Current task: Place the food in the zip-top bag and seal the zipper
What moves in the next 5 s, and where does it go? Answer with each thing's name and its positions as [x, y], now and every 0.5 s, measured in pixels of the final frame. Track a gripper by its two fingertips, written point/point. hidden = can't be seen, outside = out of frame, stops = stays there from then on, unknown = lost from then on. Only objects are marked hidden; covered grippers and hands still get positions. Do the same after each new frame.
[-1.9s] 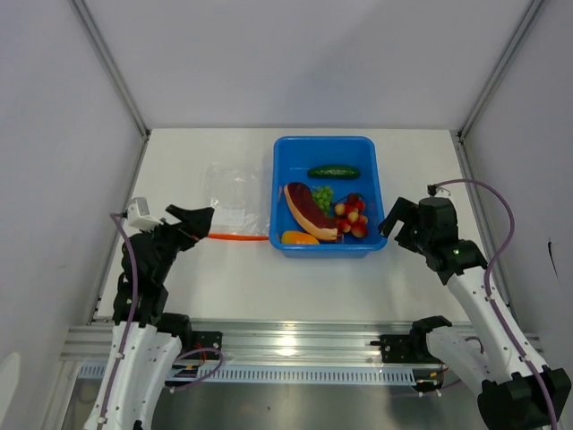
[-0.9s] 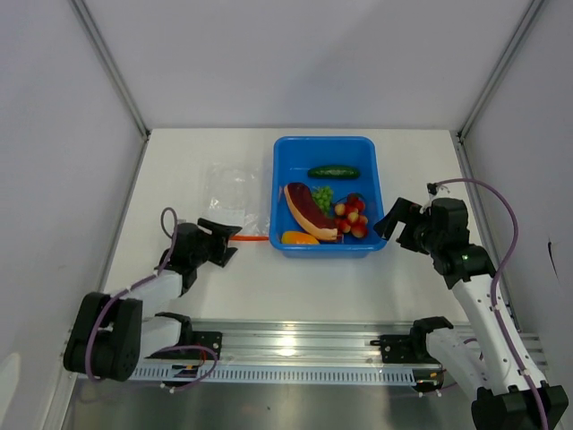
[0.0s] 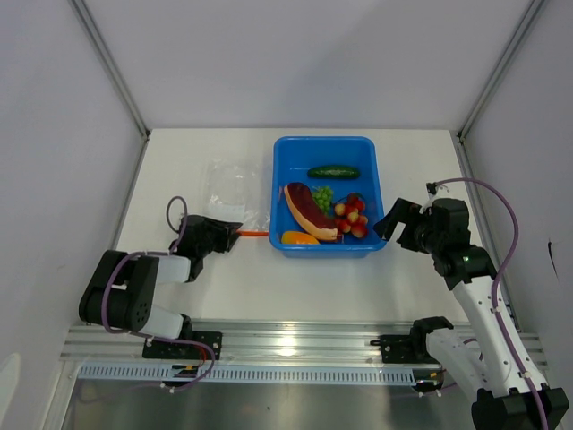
clear zip-top bag with orange zipper: [238, 198] [238, 195] [229, 192] [215, 204] [210, 221] [212, 230] [214, 239] [205, 228] [207, 217] [213, 213] [215, 212]
robot's left gripper: [239, 232]/[240, 224] [238, 229]/[238, 226] [231, 213]/[231, 213] [211, 215]/[211, 215] [213, 235]/[213, 235] [218, 237]/[218, 237] [221, 238]/[221, 238] [208, 243]/[223, 232] [199, 247]/[211, 240] [203, 235]/[216, 227] [207, 225]/[217, 219]
robot's right gripper: [375, 226]/[402, 235] [375, 226]/[402, 234] [360, 219]/[388, 222] [283, 221]/[307, 205] [238, 244]/[250, 228] [227, 254]/[237, 238] [229, 244]/[231, 242] [227, 240]/[227, 240] [229, 232]/[229, 232] stops

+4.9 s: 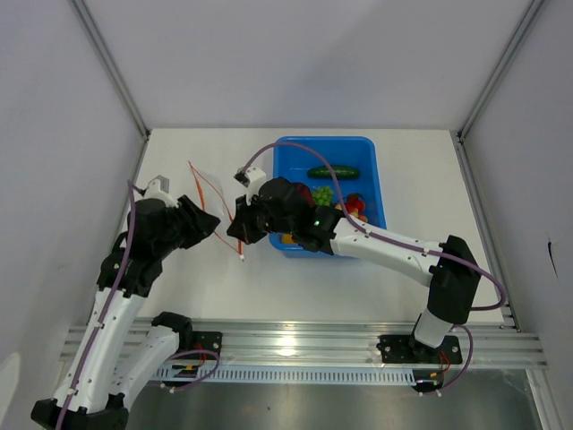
clear zip-top bag with orange zipper: [215, 212] [217, 213] [221, 215] [224, 215] [227, 211] [230, 210] [230, 212] [230, 216] [234, 220] [242, 227] [251, 234]
red steak with orange rind: [308, 213] [308, 213] [308, 213] [308, 213] [308, 213] [308, 213] [308, 213] [308, 213] [310, 203] [303, 183] [284, 174]
robot's left gripper: [206, 226]/[217, 219] [207, 220]/[207, 220] [207, 225]/[207, 225] [215, 219]/[215, 219] [221, 212]/[221, 212] [227, 210]/[227, 210] [228, 212]/[228, 212] [230, 215]/[230, 215] [234, 218]/[234, 218] [241, 221]/[241, 221] [255, 223]/[255, 223]
robot's right gripper: [227, 232]/[227, 232] [233, 226]/[233, 226] [247, 220]/[248, 220] [243, 223]/[260, 217] [302, 171]/[323, 168] [296, 194]/[312, 190] [295, 195]/[308, 191] [296, 200]/[302, 198] [299, 193]/[303, 193] [315, 142]/[320, 142] [279, 153]/[284, 152]

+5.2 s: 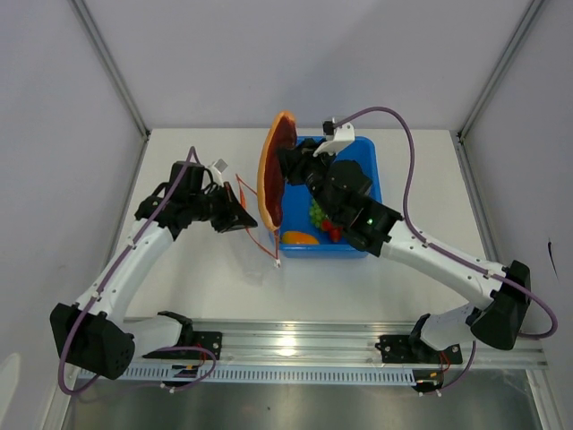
clear zip-top bag with orange zipper: [254, 235] [256, 236] [258, 238] [259, 242] [258, 245] [249, 250] [241, 254] [244, 253] [240, 253] [234, 263] [250, 243]
red steak with orange rind: [275, 170] [269, 176] [270, 193] [270, 211] [268, 225] [261, 229] [255, 233] [258, 231] [254, 229] [255, 236] [252, 238]
robot's left gripper: [256, 224]/[256, 224] [259, 224]/[259, 224] [261, 223]/[261, 223] [260, 221]/[260, 221] [258, 220]/[258, 220] [256, 223]/[256, 223] [252, 223]/[252, 223] [253, 224]/[253, 224] [254, 224]/[254, 224] [253, 225]/[253, 225] [242, 227]/[242, 227]
robot's right gripper: [278, 147]/[284, 147] [262, 160]/[269, 159] [268, 178]/[274, 176] [265, 196]/[270, 194] [259, 213]/[264, 211] [254, 222]/[265, 217] [258, 215]/[276, 207] [279, 215]/[292, 210] [263, 224]/[273, 220] [261, 227]/[261, 227] [250, 225]/[250, 225]

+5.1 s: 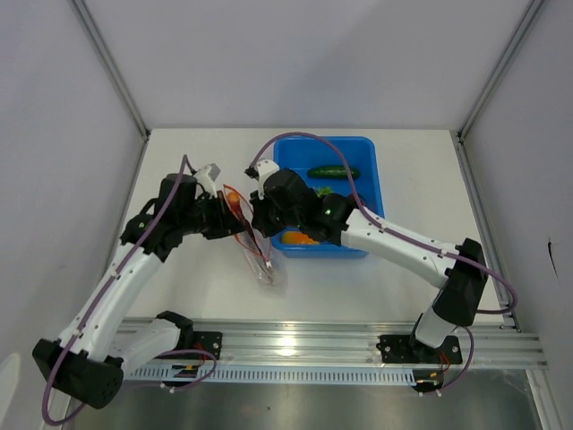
clear zip-top bag with orange zipper: [252, 240] [258, 245] [248, 239] [257, 239] [272, 231] [244, 235] [243, 240] [244, 245] [246, 242] stops
red steak with orange rind: [252, 238] [258, 250] [243, 251] [250, 253] [267, 244] [233, 245] [231, 252] [231, 259] [239, 255] [246, 251] [246, 251]
robot's left gripper: [244, 228]/[244, 228] [242, 233]/[242, 233] [239, 226]/[239, 226] [247, 221]/[247, 221] [261, 215]/[261, 215] [235, 210]/[235, 210] [237, 226]/[237, 226] [240, 222]/[240, 222] [241, 218]/[241, 218] stops
robot's right gripper: [253, 224]/[253, 224] [261, 223]/[261, 223] [262, 218]/[262, 218] [273, 217]/[274, 217] [299, 213]/[301, 213] [273, 218]/[274, 217] [270, 221]/[280, 217] [284, 201]/[313, 191] [334, 195]/[365, 190] [342, 217]/[368, 213] [345, 220]/[354, 219]

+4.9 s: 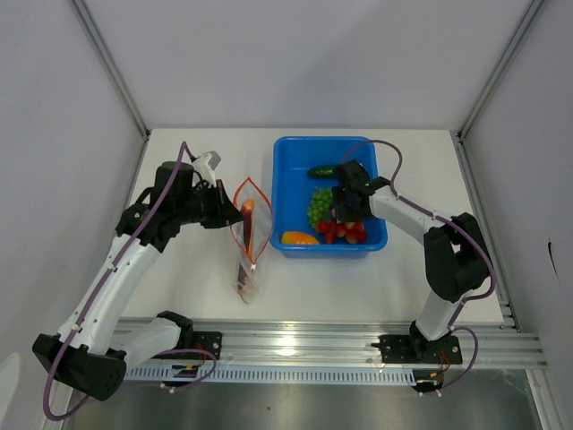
green grape bunch: [319, 207] [320, 207] [320, 207] [320, 207] [320, 207] [320, 208] [318, 207] [321, 204] [312, 192] [292, 172] [259, 203]
robot's right gripper: [342, 220]/[358, 218] [348, 219]/[348, 219] [345, 201]/[345, 201] [343, 198]/[359, 196] [326, 190]/[345, 188] [311, 202]/[334, 199] [307, 204]/[331, 199] [316, 201]/[323, 200] [315, 182]/[321, 181] [286, 161]/[293, 160] [247, 199]/[254, 196]

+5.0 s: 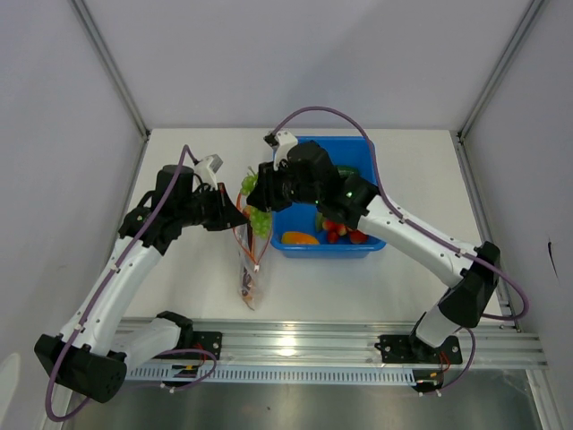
clear zip-top bag with orange zipper: [252, 244] [254, 245] [254, 250] [254, 249] [255, 251] [257, 256] stops
red steak with orange rind: [247, 257] [250, 257] [244, 263] [244, 264] [244, 266] [245, 272] stops
green grape bunch: [256, 206] [258, 221] [256, 252] [257, 254] [257, 257] [259, 263] stops
dark green cucumber: [333, 172] [333, 172] [333, 172] [333, 172] [333, 172] [333, 172] [333, 171] [333, 173] [331, 177] [329, 183] [329, 185]
robot's left gripper: [246, 219]/[246, 219] [246, 221]/[246, 221] [246, 222]/[246, 222] [246, 222]/[246, 222] [247, 225]/[247, 225] [249, 230]/[249, 230] stops
robot's right gripper: [248, 200]/[255, 198] [243, 214]/[264, 207] [243, 207]/[272, 196] [303, 142]/[333, 146] [321, 148]/[342, 166] [327, 154]/[341, 176] [330, 156]/[341, 177] [335, 166]/[341, 177] [333, 174]/[340, 184] [324, 154]/[324, 154] [312, 163]/[328, 169]

